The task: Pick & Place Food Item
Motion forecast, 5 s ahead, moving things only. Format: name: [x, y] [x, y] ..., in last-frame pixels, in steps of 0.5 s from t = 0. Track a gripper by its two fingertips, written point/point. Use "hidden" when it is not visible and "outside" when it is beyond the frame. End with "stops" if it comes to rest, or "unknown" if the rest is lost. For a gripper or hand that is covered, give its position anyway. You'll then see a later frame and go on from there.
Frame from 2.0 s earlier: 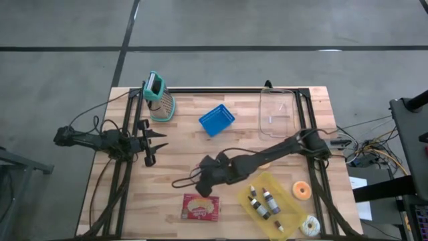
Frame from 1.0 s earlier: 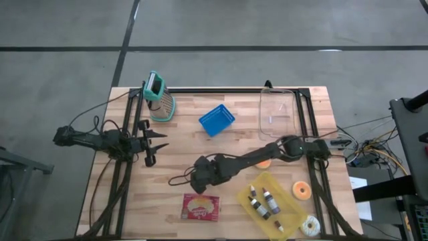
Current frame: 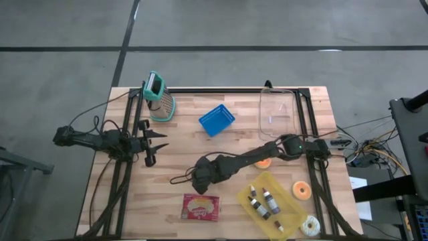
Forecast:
small pink bottle: hidden hidden hidden hidden [207, 163] [227, 167] [248, 183] [270, 194] hidden hidden hidden
robot's right gripper: [204, 176]/[208, 171] [204, 176]/[208, 171] [204, 176]/[208, 171] [203, 172]/[207, 167] [213, 172]/[217, 167] [232, 179]/[237, 175] [250, 196]/[256, 193] [270, 207]/[277, 205] [277, 202]/[284, 200] [277, 200]/[284, 197] [275, 197]/[282, 194]

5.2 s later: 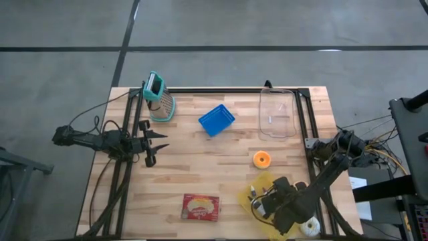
robot's right gripper: [275, 195]/[282, 192] [275, 196]/[282, 193] [274, 199]/[281, 196] [274, 199]/[282, 196] [276, 197]/[283, 194] [276, 186]/[283, 184] [265, 172]/[272, 170] [250, 158]/[258, 157] [241, 157]/[249, 156] [231, 161]/[239, 158] [220, 179]/[226, 174]

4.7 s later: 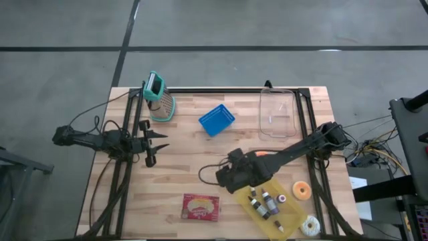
robot's left gripper: [168, 137]/[169, 144] [168, 137]/[169, 144] [168, 137]/[169, 144] [168, 137]/[170, 145] [168, 137]/[170, 145] [169, 137]/[170, 145] [169, 137]/[170, 145] [169, 138]/[169, 145] [169, 137]/[169, 143] [169, 152]/[166, 159] [166, 146]/[163, 154]
robot's right gripper: [224, 167]/[231, 163] [217, 182]/[223, 176] [216, 197]/[218, 188] [214, 208]/[216, 199] [213, 210]/[214, 201] [213, 211]/[214, 202] [210, 213]/[211, 204] [205, 216]/[205, 206] [205, 216]/[205, 206] [209, 214]/[209, 204] [210, 213]/[211, 203]

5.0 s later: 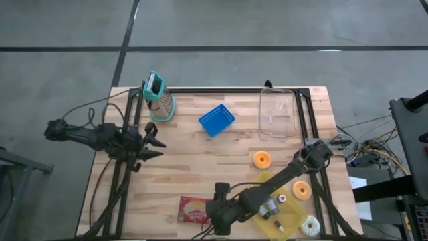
red food box: [197, 210] [197, 210] [197, 210] [197, 210] [197, 210] [197, 210] [197, 210] [198, 211] [199, 208] [198, 195] [198, 189]
robot's left gripper: [166, 146]/[163, 154] [178, 172]/[174, 178] [182, 182]/[178, 189] [185, 185]/[183, 193] [185, 190]/[184, 197] [183, 200]/[181, 207] [183, 199]/[181, 206] [183, 199]/[182, 206] [183, 195]/[184, 202] [182, 183]/[184, 189] [183, 178]/[185, 184]
robot's right gripper: [210, 213]/[211, 203] [218, 211]/[219, 201] [213, 221]/[216, 211] [210, 220]/[216, 213] [216, 214]/[223, 208] [215, 212]/[221, 207] [215, 211]/[222, 206] [211, 215]/[217, 210] [208, 208]/[214, 203] [205, 203]/[211, 197] [212, 183]/[218, 178]

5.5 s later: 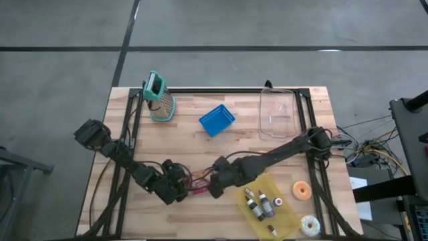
red food box: [198, 183] [198, 183] [198, 183] [198, 183] [198, 183] [199, 182] [200, 182] [200, 182] [201, 182] [202, 182] [211, 165]
robot's left gripper: [183, 174]/[186, 180] [183, 175]/[186, 180] [183, 175]/[186, 180] [183, 174]/[186, 180] [183, 174]/[186, 180] [183, 174]/[186, 180] [183, 174]/[186, 180] [185, 174]/[187, 179] [186, 175]/[188, 182] [182, 171]/[183, 178] [178, 164]/[178, 172]
robot's right gripper: [216, 181]/[223, 175] [219, 178]/[225, 173] [212, 178]/[218, 174] [205, 180]/[210, 175] [205, 180]/[210, 176] [206, 181]/[210, 178] [208, 179]/[208, 179] [208, 179]/[208, 179] [209, 179]/[209, 179] [209, 179]/[209, 179] [211, 172]/[211, 172]

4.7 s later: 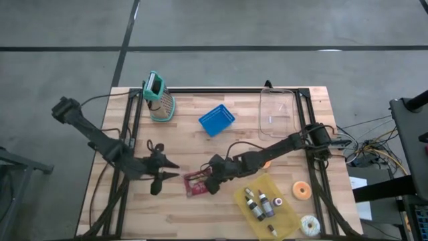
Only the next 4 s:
red food box: [202, 182] [218, 154] [233, 126] [250, 119] [266, 111] [276, 109] [274, 114] [274, 116] [274, 117]
robot's right gripper: [209, 178]/[209, 178] [218, 159]/[218, 159] [242, 129]/[242, 129] [270, 109]/[270, 109] [280, 104]/[280, 104] [281, 111]/[281, 111] [278, 117]/[278, 117] [276, 117]/[279, 117] [274, 117]/[281, 117]

